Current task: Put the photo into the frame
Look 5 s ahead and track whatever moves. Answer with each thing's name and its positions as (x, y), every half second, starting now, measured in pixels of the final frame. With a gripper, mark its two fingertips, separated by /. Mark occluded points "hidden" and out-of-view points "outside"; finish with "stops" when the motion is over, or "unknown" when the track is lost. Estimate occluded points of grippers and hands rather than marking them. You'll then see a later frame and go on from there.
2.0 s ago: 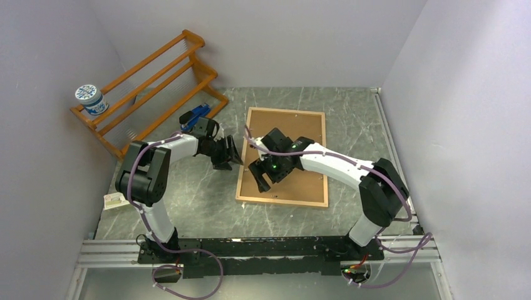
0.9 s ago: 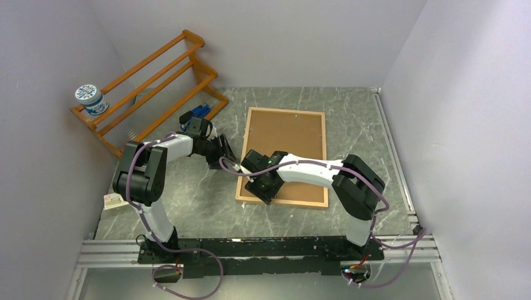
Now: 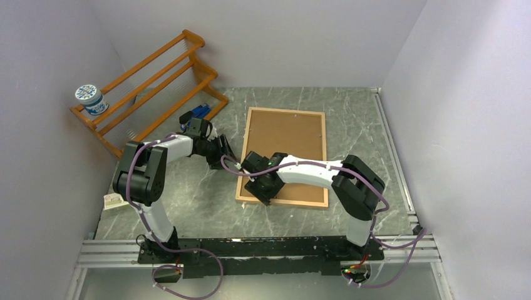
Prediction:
wooden picture frame with photo: (285, 155) (285, 155) (285, 155) (285, 155) (287, 154) (282, 156) (278, 156) (275, 157) (274, 158) (276, 162) (281, 170)
robot's left gripper: (228, 167)/(238, 162) (229, 168)/(239, 162) (230, 168)/(240, 161) (238, 155)/(247, 149) (248, 146)/(257, 141) (254, 133)/(262, 130) (257, 126)/(266, 124) (248, 130)/(260, 127) (241, 136)/(251, 133) (241, 142)/(247, 140) (246, 160)/(249, 158)
robot's right gripper: (266, 203)/(275, 192) (268, 202)/(273, 197) (260, 180)/(277, 172) (319, 163)/(337, 171) (309, 178)/(326, 186) (280, 197)/(296, 203) (258, 201)/(273, 204) (276, 183)/(294, 186) (293, 154)/(311, 161) (291, 148)/(308, 154) (270, 143)/(286, 146)

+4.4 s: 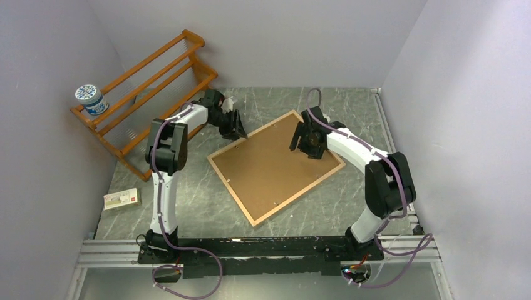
wooden picture frame with photo: (275, 161) (280, 169) (285, 177) (287, 181) (287, 181) (287, 181) (287, 181) (288, 179) (288, 176) (290, 173) (291, 172)
robot's left gripper: (241, 140)/(248, 138) (245, 158)/(249, 156) (242, 168)/(246, 166) (239, 170)/(245, 167) (236, 166)/(246, 162) (235, 161)/(246, 157) (236, 163)/(246, 158) (244, 160)/(253, 155) (249, 159)/(255, 155) (254, 155)/(257, 152) (256, 157)/(258, 154)
robot's right gripper: (292, 149)/(309, 156) (275, 141)/(291, 145) (263, 145)/(278, 149) (265, 146)/(273, 149) (265, 143)/(265, 143) (266, 146)/(274, 149) (267, 142)/(274, 144) (268, 143)/(268, 143) (263, 137)/(264, 138) (262, 134)/(263, 134) (262, 133)/(262, 134)

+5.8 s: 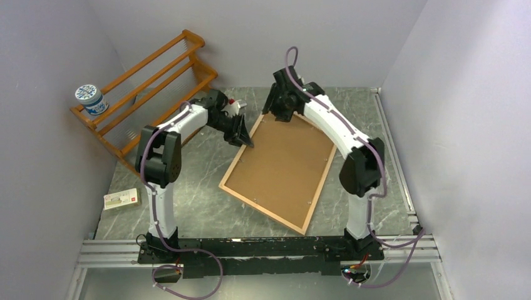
wooden picture frame with photo: (283, 164) (255, 143) (243, 138) (232, 133) (236, 133) (241, 134) (245, 136) (251, 139) (261, 145) (276, 159) (276, 168)
robot's left gripper: (250, 147)/(252, 146) (228, 123)/(231, 122) (214, 110)/(219, 111) (224, 105)/(229, 108) (242, 110)/(247, 114) (251, 118)/(255, 122) (255, 121)/(259, 124) (261, 127)/(266, 130) (274, 134)/(288, 147) (263, 119)/(282, 129) (236, 131)/(253, 133)
robot's right gripper: (265, 113)/(276, 118) (289, 109)/(301, 116) (288, 114)/(300, 122) (286, 118)/(298, 126) (282, 118)/(298, 131) (284, 97)/(294, 115) (281, 94)/(291, 113) (281, 100)/(289, 113) (297, 113)/(300, 118) (320, 144)/(323, 148) (316, 153)/(322, 166)

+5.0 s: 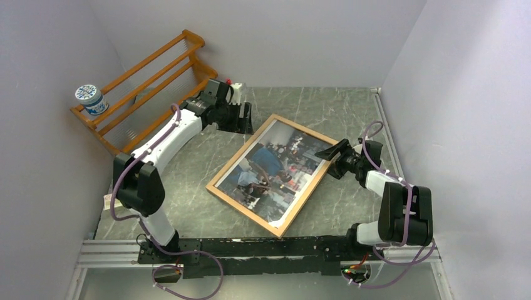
wooden picture frame with photo: (275, 168) (276, 171) (276, 171) (273, 161) (279, 158) stops
robot's left gripper: (236, 131)/(253, 133) (229, 143)/(245, 142) (232, 143)/(247, 141) (235, 147)/(248, 145) (238, 160)/(252, 160) (227, 138)/(246, 141) (245, 112)/(260, 114) (246, 117)/(259, 118) (242, 124)/(254, 125) (225, 149)/(238, 149) (219, 175)/(235, 172)
robot's right gripper: (316, 153)/(322, 165) (327, 151)/(337, 167) (325, 157)/(333, 171) (316, 126)/(323, 138) (300, 110)/(309, 119) (315, 103)/(329, 116) (297, 173)/(312, 183) (296, 197)/(312, 207) (307, 190)/(322, 203) (323, 160)/(336, 173) (324, 137)/(336, 149)

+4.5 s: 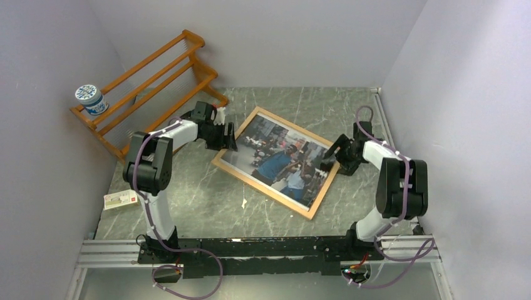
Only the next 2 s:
robot's left gripper: (224, 151)/(238, 150) (218, 175)/(235, 172) (201, 154)/(220, 151) (154, 156)/(179, 152) (136, 165)/(165, 162)
robot's right gripper: (323, 158)/(336, 170) (325, 137)/(337, 149) (358, 133)/(373, 150) (390, 145)/(409, 170) (396, 158)/(419, 183)

